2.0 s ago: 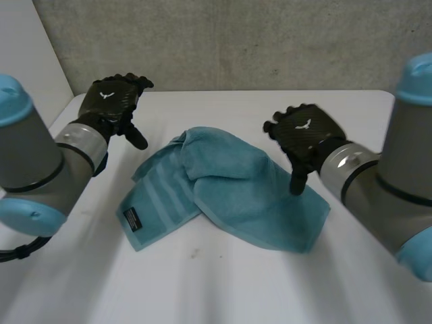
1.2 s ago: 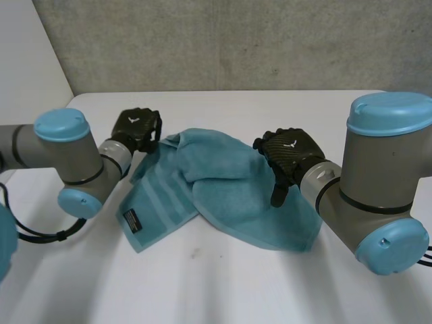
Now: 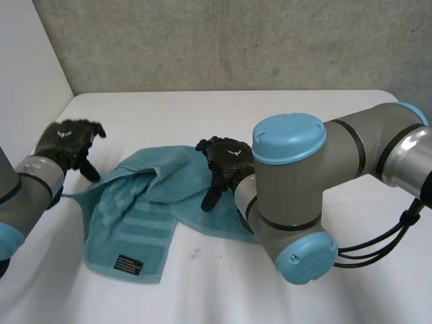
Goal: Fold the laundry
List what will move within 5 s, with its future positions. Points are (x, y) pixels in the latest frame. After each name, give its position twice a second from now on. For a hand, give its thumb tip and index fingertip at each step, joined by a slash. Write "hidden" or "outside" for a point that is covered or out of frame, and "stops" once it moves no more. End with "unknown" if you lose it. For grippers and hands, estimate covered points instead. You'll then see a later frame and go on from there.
teal towel: (174, 207) (174, 206) (168, 205) (171, 146) (242, 169) (255, 198) (226, 220) (227, 218) (238, 209) (286, 153) (286, 150)
left hand: (97, 180)/(104, 136) (99, 183)/(102, 169) (108, 153)/(110, 141) (81, 67)/(79, 51) (120, 103)/(121, 90) (144, 221)/(148, 209) (156, 276)/(179, 217) (138, 231)/(155, 174) (123, 192)/(134, 135) (175, 189)/(187, 132) (192, 177)/(196, 154)
right hand: (205, 209)/(197, 148) (200, 198)/(193, 139) (178, 184)/(176, 161) (289, 90)/(292, 70) (349, 123)/(352, 86) (335, 169)/(328, 122) (291, 172)/(296, 128) (312, 163)/(318, 137) (335, 118)/(333, 106) (368, 5)/(358, 0) outside

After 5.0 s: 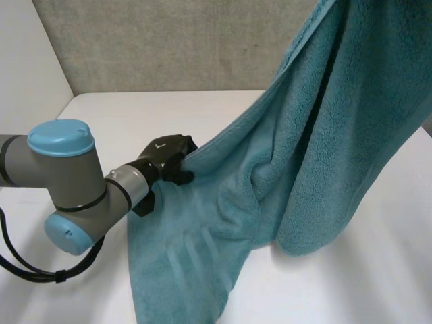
teal towel: (286, 150) (244, 182) (228, 92) (226, 103) (215, 156) (197, 141) (189, 157) (194, 134) (208, 87) (223, 40) (209, 159)
left hand: (192, 177)/(196, 154) (150, 157)/(154, 140) outside (108, 110)/(111, 93) (127, 148)/(130, 132) (137, 81)/(140, 65) (106, 104)/(107, 90) (90, 105)/(91, 91) (83, 91)/(85, 77) (76, 76)/(79, 63) (110, 204)/(115, 189)
right hand: outside outside outside (322, 116)/(314, 93) (297, 204)/(289, 165) (267, 222)/(261, 167) (323, 182)/(322, 158) (353, 142)/(352, 129) (364, 101)/(362, 86) (376, 60)/(372, 43) (362, 172)/(360, 158)

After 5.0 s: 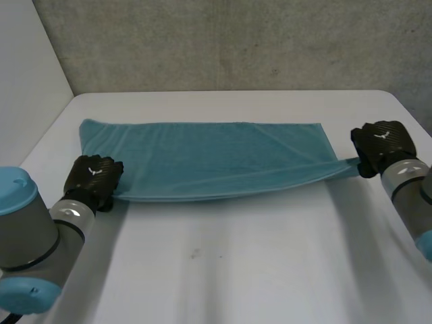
teal towel: (209, 159) (208, 172) (209, 174) (210, 175) (211, 175) (213, 174) (215, 199) (218, 180) (218, 174) (217, 169) (225, 167)
left hand: (110, 204)/(115, 189) (85, 211)/(96, 165) (79, 220)/(92, 175) (79, 225)/(93, 189) (83, 214)/(95, 188) (84, 199)/(92, 182) (36, 230)/(43, 212) (62, 177)/(73, 159) (73, 174)/(84, 143) (84, 172)/(95, 126) (95, 172)/(105, 115)
right hand: (362, 172)/(360, 158) (379, 177)/(377, 163) (381, 182)/(379, 168) (379, 186)/(376, 172) (377, 190)/(375, 175) (377, 191)/(374, 177) (406, 242)/(382, 218) (383, 173)/(369, 153) (377, 175)/(365, 149) (371, 177)/(362, 145) (367, 178)/(358, 142)

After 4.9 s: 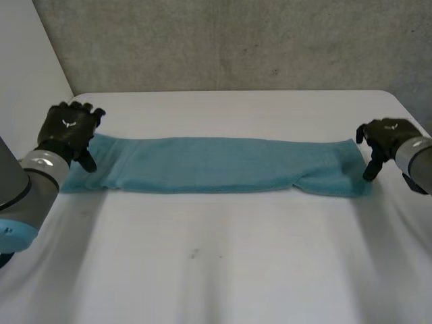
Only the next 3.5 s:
teal towel: (217, 165) (261, 171) (274, 174) (220, 175) (219, 175) (221, 176) (230, 181) (238, 186)
left hand: (93, 169)/(104, 113) (101, 180)/(110, 122) (105, 186)/(114, 127) (110, 181)/(120, 122) (146, 174)/(159, 115) (166, 178)/(179, 122) (168, 169)/(179, 110) (170, 160)/(179, 98)
right hand: (367, 178)/(358, 142) outside outside (180, 171)/(165, 144) (257, 163)/(248, 113) (286, 199)/(282, 170) (263, 189)/(254, 146) (239, 179)/(227, 122)

